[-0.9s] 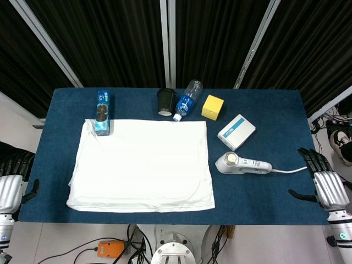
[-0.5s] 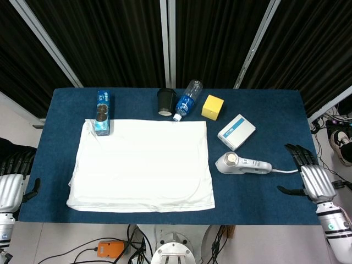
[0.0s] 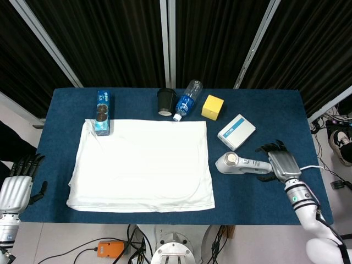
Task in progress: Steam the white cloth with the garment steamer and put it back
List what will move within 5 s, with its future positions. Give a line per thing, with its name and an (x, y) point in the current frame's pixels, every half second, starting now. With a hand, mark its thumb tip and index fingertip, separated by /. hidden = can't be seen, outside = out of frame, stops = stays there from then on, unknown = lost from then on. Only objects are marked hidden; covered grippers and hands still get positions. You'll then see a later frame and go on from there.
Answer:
white handheld garment steamer: (242, 164) (242, 164) (242, 164) (242, 165) (241, 164) (236, 161) (212, 152) (195, 156) (188, 168) (183, 178) (185, 177)
left robot hand: (46, 182)/(45, 156) (47, 182)/(46, 156) (48, 182)/(47, 156) (49, 183)/(48, 158) (56, 183)/(57, 158) (83, 180)/(90, 158) (113, 177)/(123, 159) (118, 174)/(127, 161) stops
right robot hand: (257, 178)/(256, 151) (248, 177)/(247, 155) (247, 176)/(247, 157) (245, 179)/(247, 158) (243, 179)/(246, 159) (240, 173)/(243, 155) (216, 162)/(217, 145) (199, 164)/(197, 149) (192, 175)/(189, 161) (188, 184)/(184, 170) (188, 183)/(184, 169)

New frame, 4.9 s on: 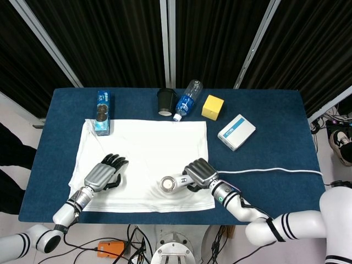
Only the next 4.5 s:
white handheld garment steamer: (183, 181) (190, 160) (191, 153) (188, 159) (197, 148) (213, 143) (236, 158) (244, 164) (242, 162) (241, 161)
left robot hand: (119, 174)/(128, 161) (119, 174)/(128, 161) (119, 174)/(128, 161) (119, 175)/(128, 161) (118, 175)/(127, 161) (115, 171)/(124, 157) (104, 164)/(113, 150) (92, 161)/(99, 145) (78, 160)/(84, 143) (44, 166)/(43, 145)
right robot hand: (187, 186)/(183, 173) (193, 167)/(191, 153) (193, 160)/(193, 146) (190, 166)/(189, 152) (198, 155)/(199, 142) (213, 151)/(216, 137) (239, 167)/(240, 152) (248, 180)/(246, 158) (253, 178)/(252, 143) (281, 173)/(289, 132)

